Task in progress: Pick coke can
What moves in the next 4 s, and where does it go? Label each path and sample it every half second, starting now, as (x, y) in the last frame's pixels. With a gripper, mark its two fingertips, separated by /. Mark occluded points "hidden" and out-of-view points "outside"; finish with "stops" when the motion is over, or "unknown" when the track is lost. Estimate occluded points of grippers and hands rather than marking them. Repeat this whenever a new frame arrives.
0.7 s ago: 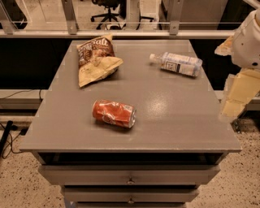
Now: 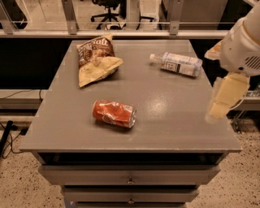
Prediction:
red coke can: (114, 114) (114, 114) (114, 114) (114, 114) (114, 114) (114, 114) (116, 112) (119, 104) (121, 84)
robot gripper: (211, 121)/(206, 56) (174, 121)/(181, 62) (145, 122)/(159, 66) (123, 123)/(141, 70) (108, 128)/(128, 77) (104, 130)/(124, 86) (109, 125)/(122, 96) (115, 115)/(122, 97) (118, 94)/(125, 78)

